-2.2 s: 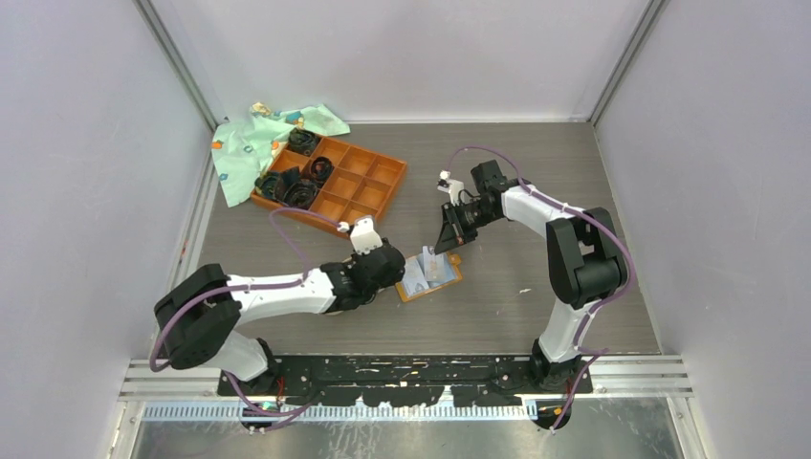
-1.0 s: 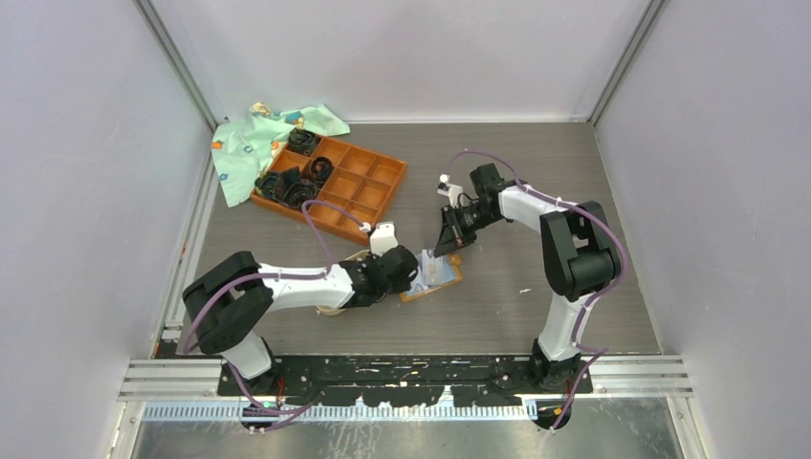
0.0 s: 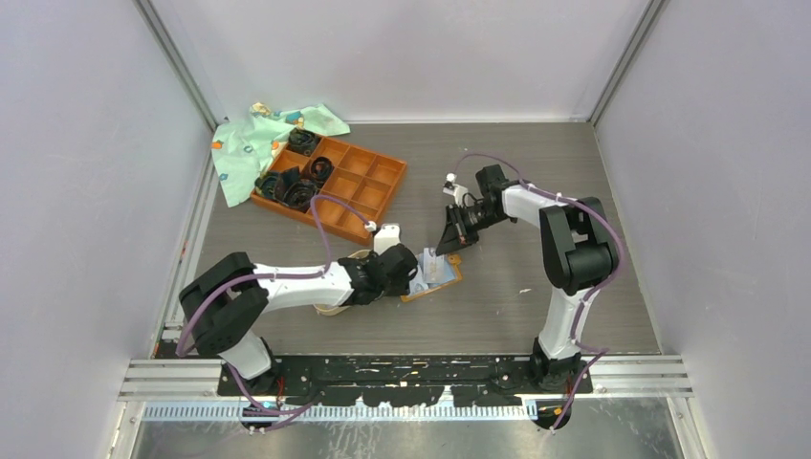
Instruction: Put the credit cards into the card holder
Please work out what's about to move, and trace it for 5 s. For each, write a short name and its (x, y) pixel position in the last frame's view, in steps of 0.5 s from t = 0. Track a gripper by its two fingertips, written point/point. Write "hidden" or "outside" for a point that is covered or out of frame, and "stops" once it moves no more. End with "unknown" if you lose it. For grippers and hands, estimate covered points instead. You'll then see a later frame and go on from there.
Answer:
robot's left gripper: (392, 281)/(406, 281) (393, 282)/(405, 282) (393, 280)/(402, 281) (392, 280)/(401, 281) (392, 280)/(401, 281) (393, 279)/(401, 280) (393, 279)/(402, 280) (395, 278)/(404, 279) (394, 277)/(405, 280) (429, 274)/(436, 276) (445, 272)/(451, 274)

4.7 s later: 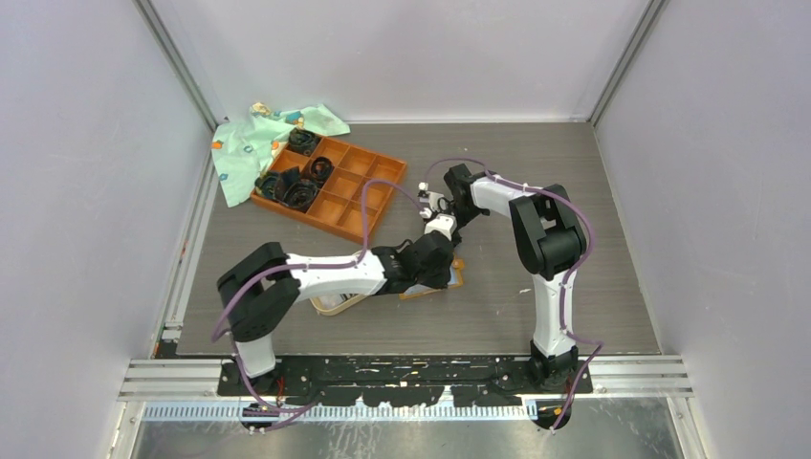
robot's left gripper: (444, 275)/(449, 276) (441, 268)/(447, 270) (434, 266)/(442, 268) (429, 267)/(436, 268) (422, 265)/(430, 266) (412, 258)/(419, 260) (396, 246)/(398, 247) (387, 248)/(389, 248) (386, 247)/(388, 247) (389, 249)/(392, 249) (395, 251)/(397, 251)
robot's right gripper: (423, 262)/(425, 262) (423, 262)/(425, 262) (421, 262)/(426, 262) (421, 259)/(428, 258) (424, 258)/(431, 257) (430, 248)/(434, 247) (433, 253)/(434, 252) (434, 263)/(435, 263) (430, 265)/(430, 265) (422, 261)/(423, 261) (421, 261)/(422, 261)

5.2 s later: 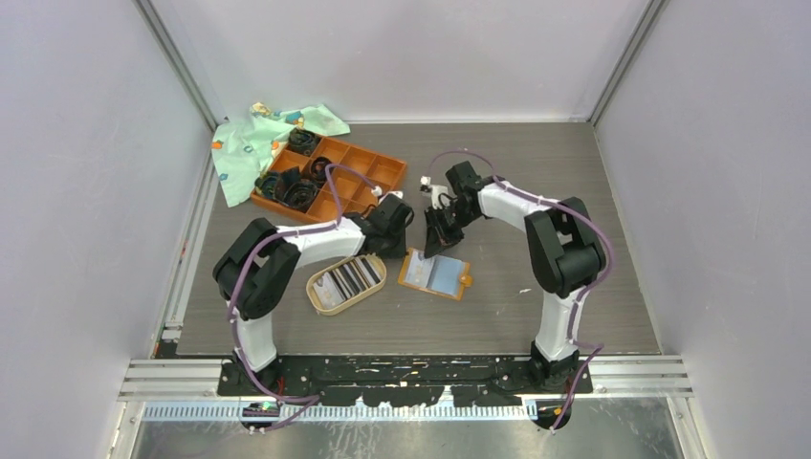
orange card holder: (435, 274) (448, 280) stops
silver credit card: (419, 269) (432, 278) stops
robot's left gripper: (402, 257)/(404, 257) (416, 276)/(418, 276) (386, 261)/(396, 264) (329, 267)/(352, 272) (312, 286)/(334, 284) (308, 290)/(321, 289) stops
robot's right gripper: (426, 255)/(427, 255) (444, 253)/(446, 245) (450, 251)/(461, 218) (387, 266)/(393, 242) (359, 270)/(374, 258) (350, 271)/(367, 264) (349, 274)/(363, 269) (342, 275)/(353, 275) (339, 285)/(352, 283) (343, 281)/(354, 280) (352, 273)/(362, 273)

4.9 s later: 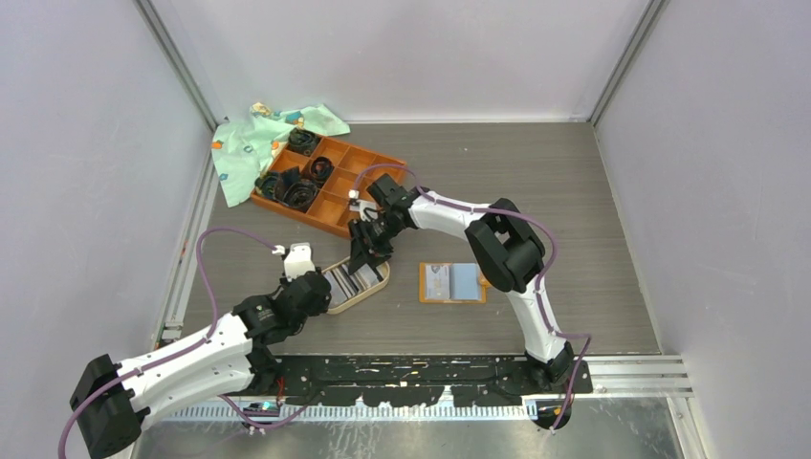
silver credit card: (367, 273) (369, 271) (371, 265) (374, 255) (389, 257) (393, 260) (396, 262) (400, 267) (399, 268) (424, 275) (437, 275)
robot's left gripper: (312, 293)/(324, 292) (312, 293)/(324, 292) (313, 294)/(323, 293) (324, 289)/(335, 288) (347, 285)/(365, 287) (372, 273)/(384, 276) (386, 264)/(390, 266) (392, 261)/(393, 262) (392, 264)/(392, 264) (419, 270)/(420, 270) (434, 270)/(435, 270)
robot's right gripper: (350, 273)/(360, 273) (361, 272)/(367, 271) (368, 262)/(369, 262) (375, 252)/(376, 252) (390, 252)/(390, 252) (393, 255)/(393, 254) (395, 258)/(395, 258) (399, 263)/(399, 263) (425, 259)/(426, 248) (470, 295)/(463, 274) (472, 305)/(471, 304)

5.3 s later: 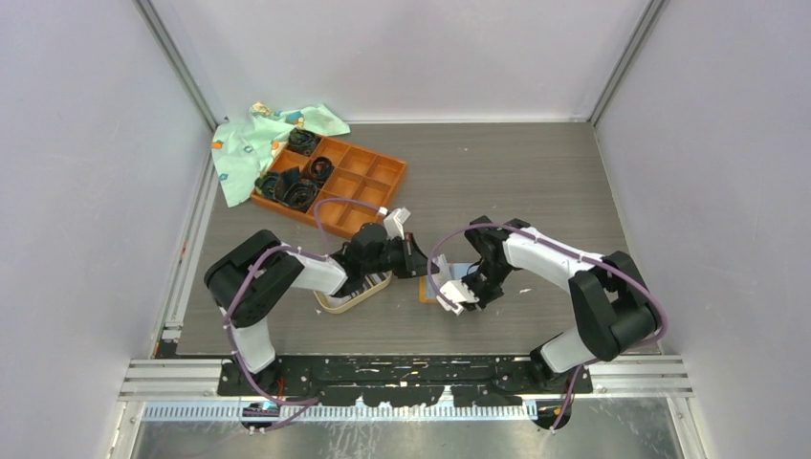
silver credit card: (441, 273) (442, 275) (444, 277) (446, 279) (449, 280) (452, 281) (453, 282) (454, 282) (457, 282) (461, 282) (463, 282)
robot's left gripper: (437, 269)/(438, 269) (437, 271)/(438, 271) (441, 272)/(442, 271) (439, 272)/(440, 272) (441, 274)/(441, 274) (444, 275)/(445, 275) (445, 279)/(445, 278) (448, 278)/(448, 278) stops
robot's right gripper: (472, 308)/(471, 307) (475, 309)/(474, 309) (475, 308)/(474, 307) (487, 296)/(478, 265) (489, 300)/(483, 269) stops

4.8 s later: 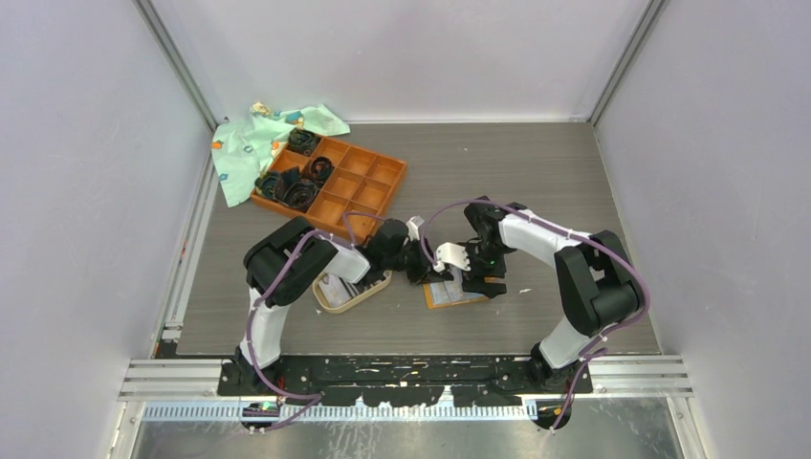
robot's left gripper: (452, 279)/(452, 279) (453, 280)/(455, 278) (453, 280)/(456, 278) (453, 280)/(456, 278) (453, 280)/(456, 277) (453, 280)/(457, 277) (447, 278)/(452, 275) (428, 259)/(434, 258) (379, 262)/(402, 267) (409, 298)/(429, 300) (418, 290)/(439, 285)
robot's right gripper: (489, 297)/(484, 270) (485, 292)/(482, 261) (458, 292)/(458, 292) (438, 292)/(438, 292) (445, 285)/(445, 285) (455, 284)/(455, 284) (463, 279)/(463, 278) (465, 261)/(465, 259) (472, 263)/(473, 260) (477, 267)/(482, 261) (480, 268)/(485, 263)

